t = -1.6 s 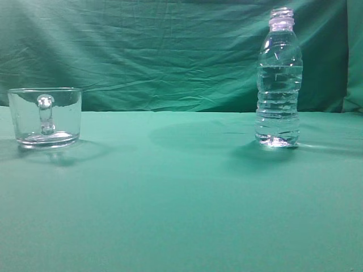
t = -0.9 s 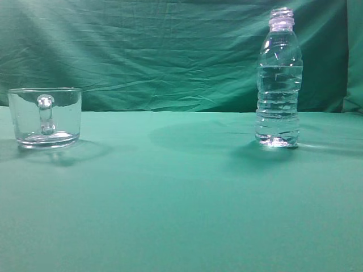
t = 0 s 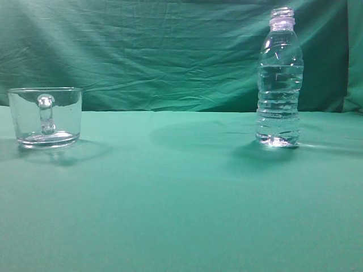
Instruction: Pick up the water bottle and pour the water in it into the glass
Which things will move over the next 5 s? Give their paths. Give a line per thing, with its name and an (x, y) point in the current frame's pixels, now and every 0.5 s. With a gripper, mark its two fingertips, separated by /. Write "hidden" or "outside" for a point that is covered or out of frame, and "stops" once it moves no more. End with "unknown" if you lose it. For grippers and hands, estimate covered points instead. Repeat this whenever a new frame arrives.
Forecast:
robot's right gripper: outside outside outside outside (282, 44)/(327, 47) (267, 75)/(310, 78) (252, 83)/(293, 87) (250, 89)/(280, 93) (251, 89)/(280, 93) (247, 89)/(276, 93) (251, 91)/(271, 94)

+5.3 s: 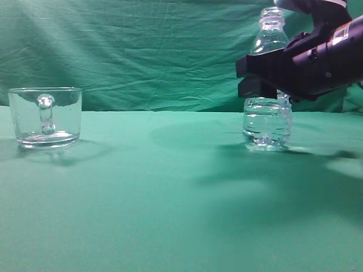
clear plastic water bottle: (269, 78) (256, 42) (206, 5) (156, 25) (129, 46) (111, 62) (104, 67) (104, 71) (108, 72) (112, 74) (114, 74)
robot's right gripper: (245, 91)/(264, 93) (234, 60)/(251, 58) (188, 16)/(203, 12) (152, 39)/(164, 31) (118, 81)/(127, 69) (111, 77)/(114, 62) (104, 90)/(105, 75) (106, 91)/(103, 75) (114, 92)/(110, 75) (119, 91)/(113, 75) (121, 91)/(115, 75)

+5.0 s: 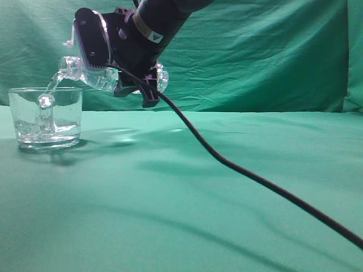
clear plastic water bottle: (114, 74) (110, 68) (131, 12) (203, 1) hidden (346, 1) (338, 2) (330, 15) (303, 55) (288, 76) (286, 78)
robot's right gripper: (121, 91)/(115, 75) (110, 90)/(115, 76) (104, 3)/(122, 2) outside outside outside outside (302, 9)/(321, 11) (271, 69)/(289, 68) (262, 92)/(280, 91) (260, 94)/(277, 93)

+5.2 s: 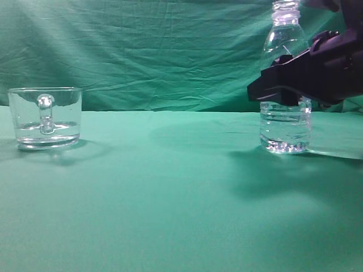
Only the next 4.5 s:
robot's right gripper: (258, 94)/(279, 93) (256, 67)/(294, 70) outside/(331, 3) outside stops

